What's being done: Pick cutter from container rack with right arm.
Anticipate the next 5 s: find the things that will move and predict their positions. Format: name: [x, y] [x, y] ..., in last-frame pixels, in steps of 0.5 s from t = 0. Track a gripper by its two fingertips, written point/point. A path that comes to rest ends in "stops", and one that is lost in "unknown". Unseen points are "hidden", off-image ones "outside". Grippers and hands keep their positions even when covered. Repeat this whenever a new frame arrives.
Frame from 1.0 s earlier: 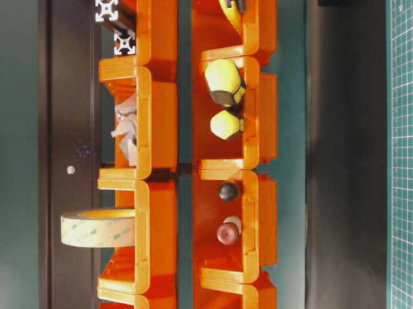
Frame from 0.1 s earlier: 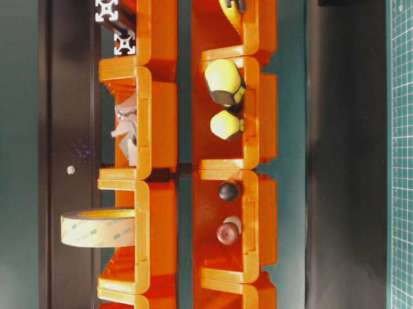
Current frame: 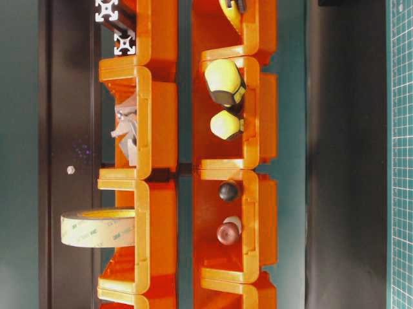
yellow utility cutter: [234, 10] [234, 10] [234, 10] [234, 10] [234, 10] [234, 11] [232, 11] [211, 9] [176, 17] [137, 46] [328, 102]
black robot gripper: outside outside outside outside [206, 6]/[248, 1] [215, 9]/[249, 3] [227, 12]/[250, 5] outside outside outside [316, 127]/[356, 91]

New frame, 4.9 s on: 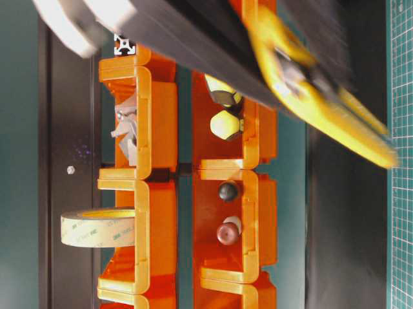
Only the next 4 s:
yellow utility cutter: [320, 95] [380, 146] [406, 153] [410, 147] hidden hidden hidden hidden hidden
black robot gripper: [305, 118]/[350, 85] [387, 180]/[397, 131] outside outside outside outside [336, 63]/[409, 21] outside outside

